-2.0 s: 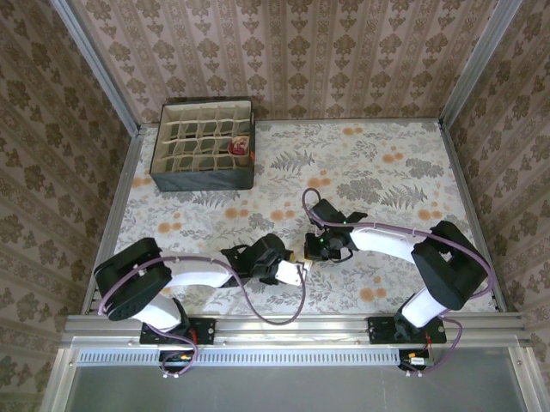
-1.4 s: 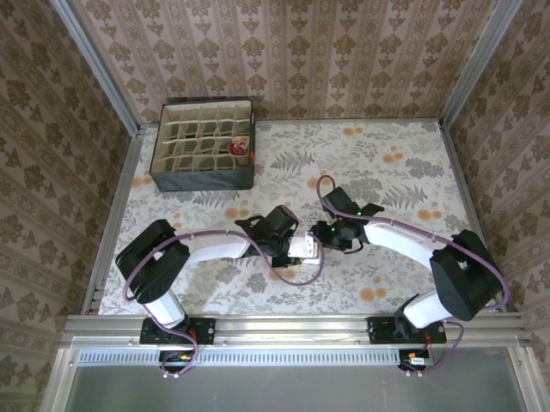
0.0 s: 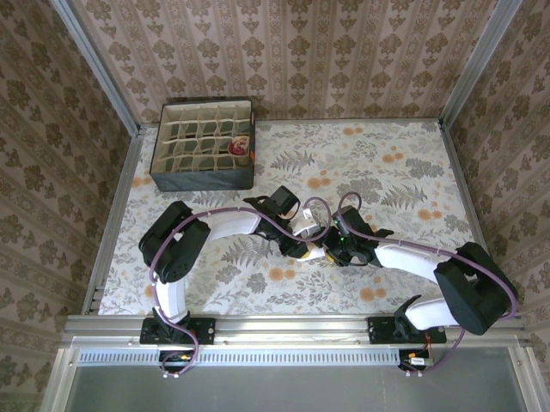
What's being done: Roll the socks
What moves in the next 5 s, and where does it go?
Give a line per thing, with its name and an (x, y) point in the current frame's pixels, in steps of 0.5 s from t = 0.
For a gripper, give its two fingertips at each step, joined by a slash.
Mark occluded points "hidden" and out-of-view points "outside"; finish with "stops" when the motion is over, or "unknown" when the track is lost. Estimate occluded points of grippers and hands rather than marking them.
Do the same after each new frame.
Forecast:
white rolled socks: (315, 253) (307, 252) (305, 232) (302, 232) (297, 226) (293, 218) (283, 201) (258, 174) (236, 164) (233, 167) (236, 171)
robot's left gripper: (305, 252)/(306, 254) (302, 252)/(303, 254) (286, 228)/(296, 254) (276, 210)/(288, 235) (297, 217)/(304, 239) (298, 215)/(302, 223) (294, 211)/(297, 216) (250, 184)/(253, 187) (242, 176)/(245, 179) (239, 176)/(242, 179) (242, 172)/(244, 175)
robot's right gripper: (313, 242)/(326, 254) (312, 242)/(313, 244) (307, 224)/(309, 224) (303, 221)/(304, 219) (296, 213)/(298, 211) (294, 203)/(296, 201) (290, 203)/(300, 195) (276, 160)/(293, 155) (232, 154)/(248, 152) (228, 158)/(244, 156) (227, 165)/(238, 164)

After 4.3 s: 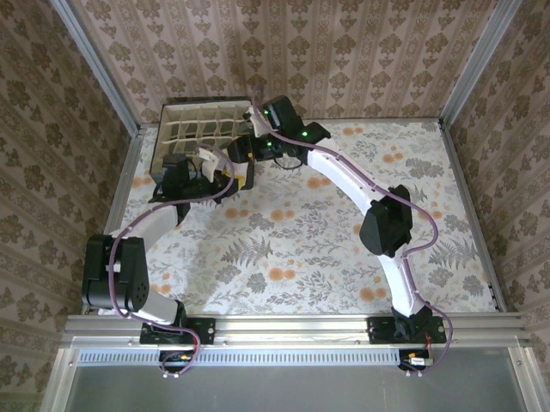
white rolled socks: (232, 166) (235, 170) (237, 171) (248, 163) (275, 162) (296, 164) (317, 169) (284, 167) (252, 179) (245, 188) (248, 189)
dark divided organizer box: (204, 145) (204, 145) (204, 145) (204, 145) (204, 145) (213, 148) (240, 161) (246, 165) stops
red patterned rolled socks: hidden (239, 145) (239, 145) (239, 145) (239, 145) hidden hidden (284, 165) hidden hidden (284, 165)
robot's left gripper: (240, 176)/(242, 179) (241, 172)/(244, 175) (241, 172)/(244, 175) (230, 168)/(246, 183) (208, 127)/(232, 134) (247, 155)/(270, 164) (292, 185)/(314, 198) (247, 153)/(274, 163) (171, 187)/(199, 183) (175, 193)/(199, 188) (177, 195)/(201, 190)
robot's right gripper: (228, 156)/(244, 154) (226, 165)/(240, 164) (229, 164)/(240, 164) (237, 162)/(241, 162) (271, 149)/(275, 149) (290, 151)/(294, 151) (313, 158)/(318, 158) (308, 153)/(313, 152) (235, 166)/(239, 164) (242, 178)/(246, 176) (242, 182)/(246, 179)

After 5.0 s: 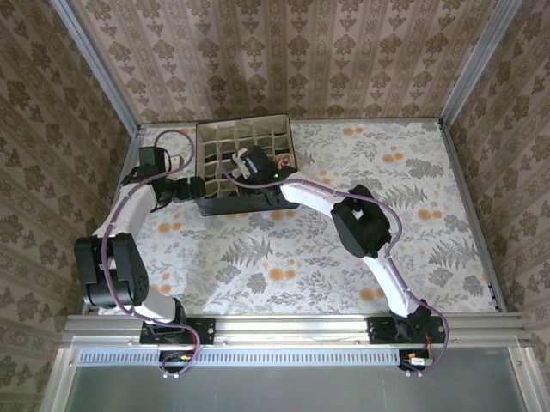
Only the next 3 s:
robot's left gripper: (177, 195)/(201, 190) (175, 196)/(199, 192) (161, 183)/(188, 181) (151, 199)/(183, 199) (162, 218)/(193, 221) (163, 217)/(194, 220) (169, 192)/(198, 196)
robot's right gripper: (242, 182)/(247, 179) (237, 184)/(254, 174) (234, 163)/(254, 152) (312, 167)/(344, 157) (375, 202)/(408, 204) (374, 198)/(406, 200) (371, 193)/(402, 194)

